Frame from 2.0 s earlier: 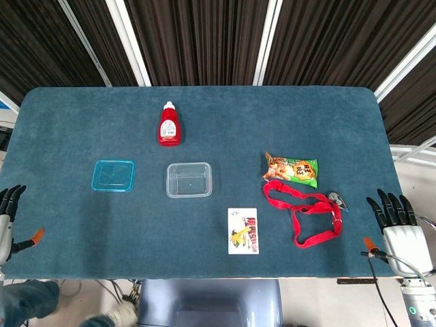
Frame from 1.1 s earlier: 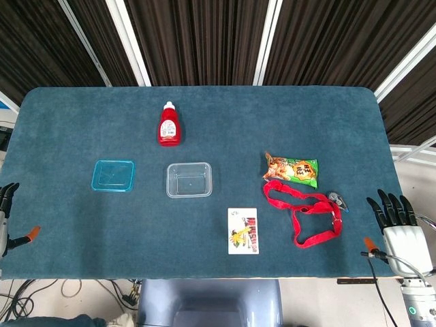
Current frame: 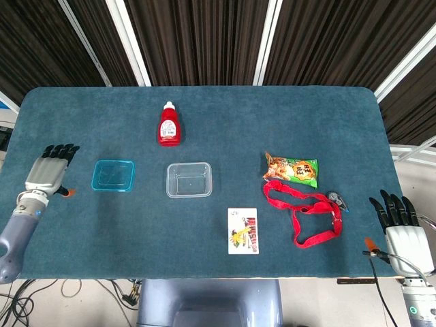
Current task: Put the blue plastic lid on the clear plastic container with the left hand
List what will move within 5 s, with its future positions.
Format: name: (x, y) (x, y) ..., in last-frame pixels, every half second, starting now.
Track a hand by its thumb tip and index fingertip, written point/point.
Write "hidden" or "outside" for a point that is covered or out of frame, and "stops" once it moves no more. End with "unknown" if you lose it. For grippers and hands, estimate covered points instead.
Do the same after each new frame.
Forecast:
blue plastic lid: (113, 176) (113, 176) (113, 176) (113, 176) (113, 176) (113, 176) (113, 176) (110, 174) (109, 169) (124, 161) (150, 161)
left robot hand: (74, 191)/(80, 146) (100, 191)/(110, 150) (112, 193)/(123, 153) (114, 195)/(126, 156) (116, 193)/(127, 155) (116, 193)/(126, 155) (116, 193)/(126, 154) (112, 192)/(122, 153) (112, 188)/(121, 148) (128, 181)/(137, 139) (154, 183)/(161, 140)
right robot hand: (367, 238)/(370, 198) (368, 238)/(372, 198) (369, 238)/(373, 198) (369, 238)/(373, 198) (369, 238)/(373, 198) (369, 238)/(374, 198) (370, 238)/(374, 198) (369, 238)/(374, 198) (369, 238)/(374, 198) (370, 237)/(376, 197) (373, 237)/(380, 196)

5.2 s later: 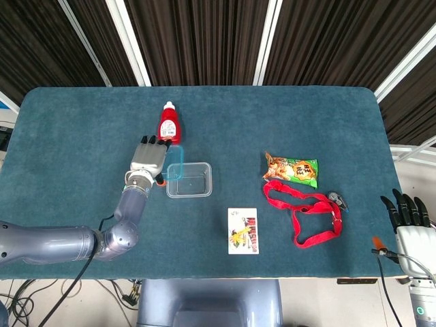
blue plastic lid: (161, 162) (172, 165) (184, 171) (189, 176) (190, 177) (189, 178) (188, 179) stops
left robot hand: (166, 184)/(171, 142) (175, 185)/(183, 144) (187, 192)/(195, 151) (193, 196)/(200, 156) (194, 198)/(201, 158) (193, 199)/(200, 159) (192, 199)/(200, 159) (191, 200)/(198, 159) stops

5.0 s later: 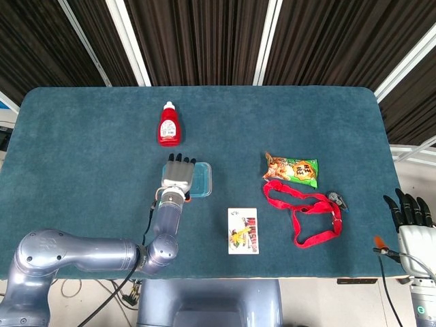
left robot hand: (189, 200)/(195, 160) (191, 199)/(195, 158) (193, 200)/(197, 159) (194, 200)/(199, 159) (195, 200)/(199, 159) (195, 200)/(198, 159) (194, 200)/(198, 159) (193, 198)/(201, 157) (194, 196)/(203, 157) (199, 179)/(206, 159) (199, 172)/(204, 165)

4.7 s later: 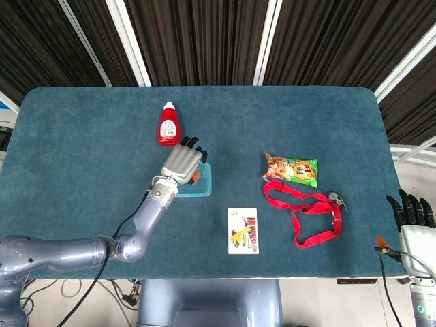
left robot hand: (200, 173)/(204, 162) (199, 172)/(203, 167) (201, 172)/(204, 168) (204, 171)/(206, 167) (206, 172)/(210, 168) (205, 172)/(208, 168) (205, 172)/(207, 170) stops

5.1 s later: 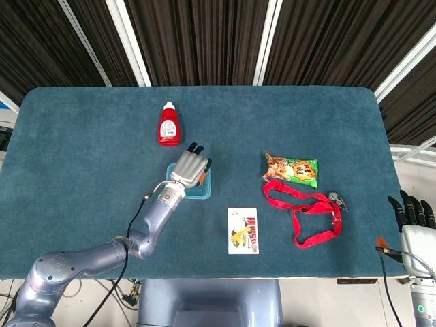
left robot hand: (205, 174)/(206, 172) (205, 174)/(206, 172) (205, 174)/(205, 173) (205, 174)/(206, 172) (201, 177)/(203, 176) (189, 187)/(191, 185) (192, 194)/(194, 193) (202, 197)/(204, 196) stops

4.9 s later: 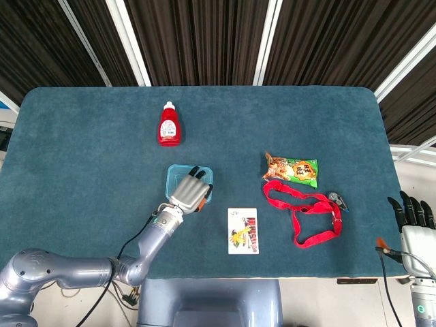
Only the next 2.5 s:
left robot hand: (205, 200)/(206, 198) (204, 199)/(205, 198) (202, 196)/(203, 195) (197, 181)/(200, 176) (127, 171)/(129, 140) (57, 208)/(52, 175)
right robot hand: (378, 238)/(388, 197) (378, 238)/(388, 197) (378, 237)/(388, 197) (378, 237)/(388, 197) (377, 237)/(387, 197) (374, 238)/(379, 197)

